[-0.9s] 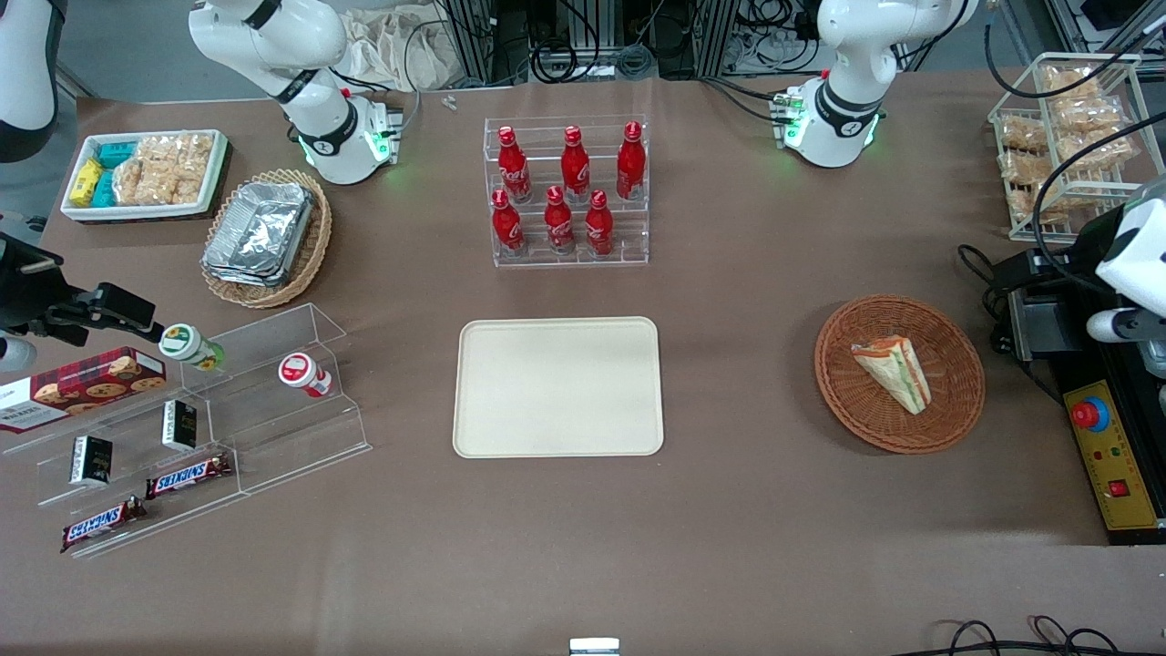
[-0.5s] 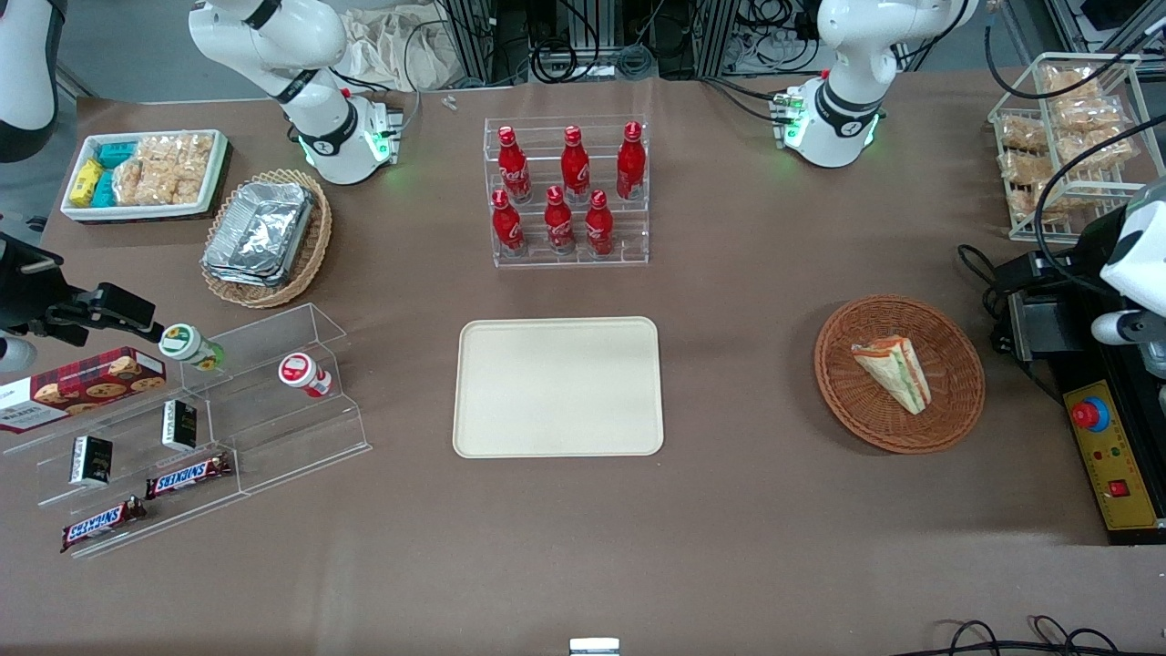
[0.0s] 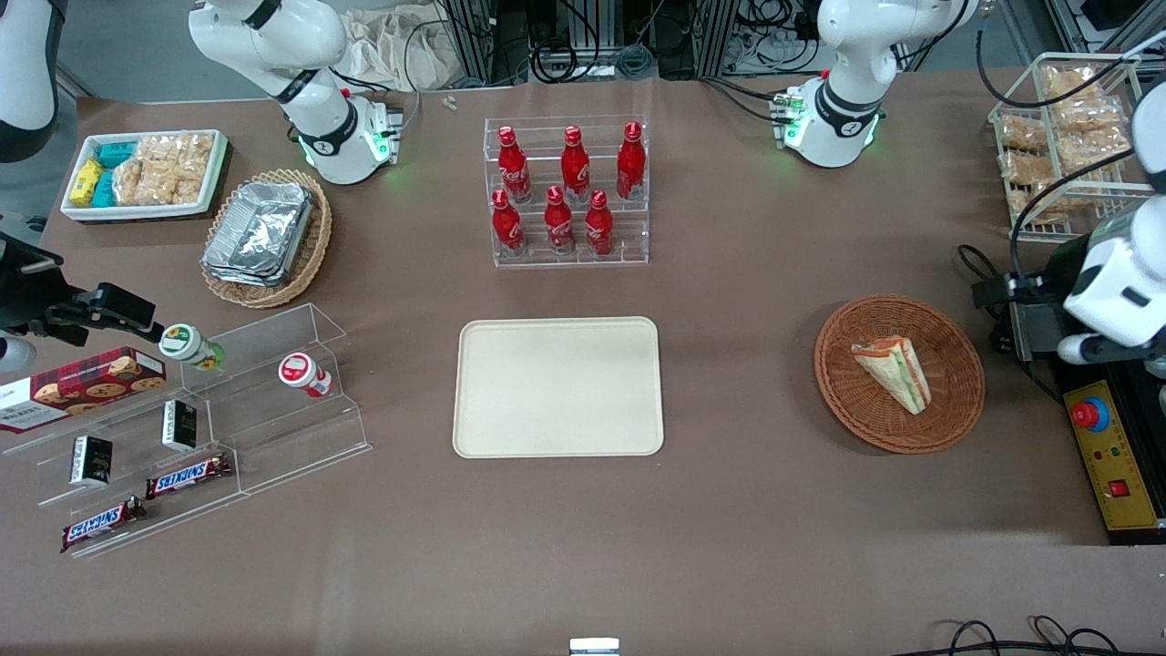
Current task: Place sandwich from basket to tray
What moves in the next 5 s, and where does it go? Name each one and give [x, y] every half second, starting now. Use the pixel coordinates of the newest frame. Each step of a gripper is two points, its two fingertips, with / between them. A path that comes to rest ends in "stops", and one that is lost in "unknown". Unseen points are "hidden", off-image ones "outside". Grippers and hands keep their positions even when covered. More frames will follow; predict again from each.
wrapped triangular sandwich: [895, 372] [895, 372] [895, 372] [895, 371] [907, 359] [897, 335] [788, 329] [695, 347] [662, 359] [644, 364] [635, 366]
gripper: [977, 303]/[1046, 293] [930, 344]/[985, 330] [892, 364]/[934, 341] [881, 379]/[918, 355] [897, 370]/[911, 361] [905, 332]/[914, 327] [783, 308]/[793, 307] [679, 332]/[688, 332] [643, 347]/[651, 347] [631, 355]/[639, 355] [635, 357]/[677, 353]

